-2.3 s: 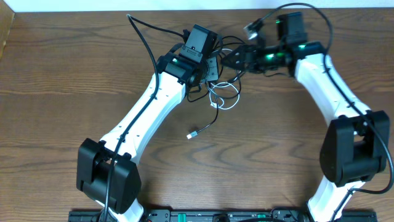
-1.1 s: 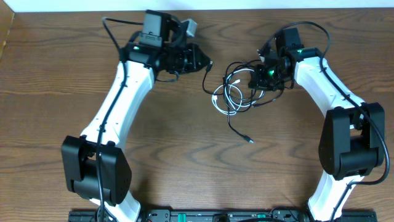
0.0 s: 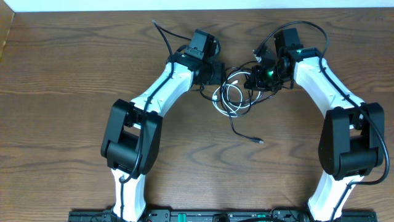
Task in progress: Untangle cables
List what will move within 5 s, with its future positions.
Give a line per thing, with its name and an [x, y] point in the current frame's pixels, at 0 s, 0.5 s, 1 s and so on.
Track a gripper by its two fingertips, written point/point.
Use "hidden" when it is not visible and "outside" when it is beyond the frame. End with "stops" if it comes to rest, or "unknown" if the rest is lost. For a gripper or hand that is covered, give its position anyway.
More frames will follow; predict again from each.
white cable: [233, 97] [237, 95] [247, 86] [247, 81] [238, 81] [241, 79] [242, 80] [238, 80] [227, 93] [227, 101] [235, 100]
thicker black cable: [235, 96] [240, 97] [225, 78] [216, 74] [203, 87] [181, 89] [180, 88] [180, 91] [177, 95] [179, 101] [186, 106]
thinner black cable: [249, 88] [257, 101] [267, 90] [264, 83] [254, 80] [255, 74] [255, 75] [257, 76] [259, 78] [263, 82] [268, 87]
robot's left gripper: [213, 76]/[226, 77] [190, 67]/[191, 67] [155, 39]/[156, 38] [131, 35]/[133, 35] [178, 53]/[191, 54] [215, 63]/[233, 68] [246, 53]/[260, 62] [248, 57]/[249, 58] [243, 59]/[244, 60] [218, 39]/[218, 39] [211, 70]/[226, 75]
robot's right gripper: [246, 86]/[246, 86] [269, 96]/[269, 96] [291, 95]/[291, 95] [301, 90]/[301, 90] [277, 67]/[277, 67] [270, 68]/[270, 68] [270, 69]/[270, 69] [278, 70]/[278, 70] [285, 87]/[285, 87] [313, 100]/[313, 100] [285, 91]/[308, 101]

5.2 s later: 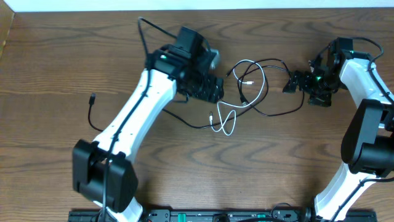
white cable: [238, 100] [237, 93] [237, 79] [234, 52] [233, 41] [231, 37] [189, 24] [181, 50] [227, 59] [240, 78] [234, 67]
thicker black cable: [188, 108] [187, 106] [185, 101] [198, 81] [209, 83] [214, 85] [225, 87] [229, 88] stops
thinner black cable: [270, 88] [270, 88] [270, 88] [264, 87] [260, 90] [258, 93] [255, 98] stops
robot's left gripper: [202, 90]/[223, 97] [219, 112]/[235, 118] [225, 86]/[226, 87] [227, 21]/[228, 21] outside [238, 6]/[240, 7] outside outside [222, 38]/[222, 39] [241, 61]/[241, 62] [235, 53]/[242, 60]
robot's right gripper: [285, 90]/[308, 101] [284, 90]/[308, 101] [281, 89]/[304, 99] [274, 88]/[297, 97] [267, 71]/[286, 71] [234, 62]/[238, 56] [266, 73]/[266, 73] [242, 63]/[263, 54] [237, 59]/[245, 36] [230, 56]/[233, 42] [241, 39]/[241, 39]

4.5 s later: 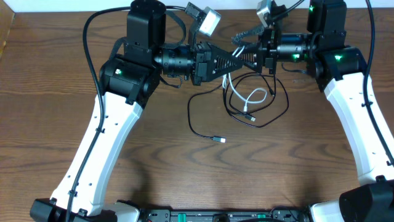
white cable: [241, 79] [234, 67] [274, 31] [356, 32] [376, 41] [368, 44] [362, 46] stops
thicker black cable: [229, 88] [229, 88] [229, 88] [229, 88] [229, 88] [229, 88] [229, 88] [229, 88] [229, 87] [228, 86] [225, 71]
robot's left gripper: [241, 62]/[241, 62] [235, 53]/[242, 59] [228, 46]/[242, 56] [224, 45]/[242, 56] [224, 48]/[242, 57] [224, 49]/[242, 57] [209, 56]/[231, 60] [189, 82]/[209, 89] [184, 102]/[198, 107] [191, 106]/[192, 106] [193, 38]/[194, 38]
robot's right gripper: [230, 54]/[233, 43] [242, 38]/[242, 38] outside outside outside [377, 34]/outside [347, 41]/[365, 59] [294, 52]/[317, 61] [296, 56]/[318, 63] [294, 56]/[316, 62] [272, 54]/[290, 56]

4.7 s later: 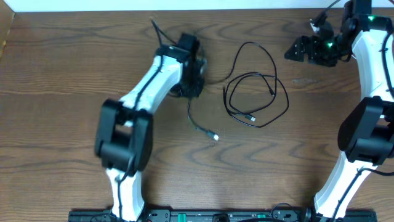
thicker black cable: [228, 85] [223, 62] [219, 43] [219, 43] [246, 49] [291, 46] [291, 49] [284, 47] [298, 40] [354, 81] [385, 106]
thinner black cable: [254, 101] [254, 101] [253, 101] [251, 102] [254, 98] [261, 98] [261, 105] [257, 104] stops
robot's left gripper: [193, 90]/[194, 90] [189, 23]/[190, 23] [186, 16]/[187, 17] [188, 22]/[190, 23] [179, 39]/[196, 44] [179, 41]/[198, 46] [179, 41]/[198, 47] [179, 43]/[198, 48] [190, 61]/[207, 65] stops
robot's right gripper: [285, 56]/[305, 60] [267, 54]/[284, 55] [244, 45]/[258, 35] [242, 19]/[242, 19] outside outside outside outside outside outside outside

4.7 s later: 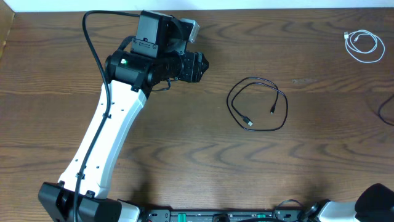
thicker black cable: [387, 111] [384, 102] [382, 93] [380, 86] stops
thinner black cable: [257, 104] [257, 104] [257, 104] [257, 104] [257, 104] [256, 102] [251, 97] [246, 91] [246, 79] [250, 75] [254, 75]
robot's left gripper: [190, 60]/[208, 65] [190, 60]/[208, 65] [190, 60]/[208, 65] [178, 61]/[197, 63] [154, 67]/[174, 66] stops
robot's right gripper: outside outside outside [324, 37]/[345, 49] [257, 62]/[280, 54] [252, 86]/[266, 76] [262, 91]/[276, 82] [268, 87]/[268, 87] [249, 64]/[249, 64] [266, 35]/[266, 35] [278, 47]/[293, 54]

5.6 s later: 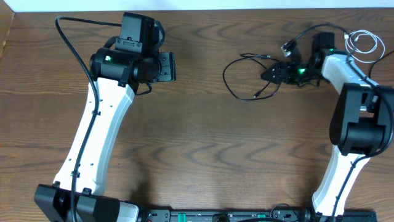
thinner black cable: [254, 75] [238, 70] [284, 54] [382, 102] [386, 114] [390, 126] [388, 114] [386, 112] [386, 113] hidden [386, 113]
robot's right gripper: [261, 76]/[273, 77] [252, 81]/[252, 81] [302, 29]/[302, 29] outside outside outside outside [380, 51]/[392, 79] [309, 53]/[333, 64] [335, 76]/[379, 75] [339, 86]/[386, 86]

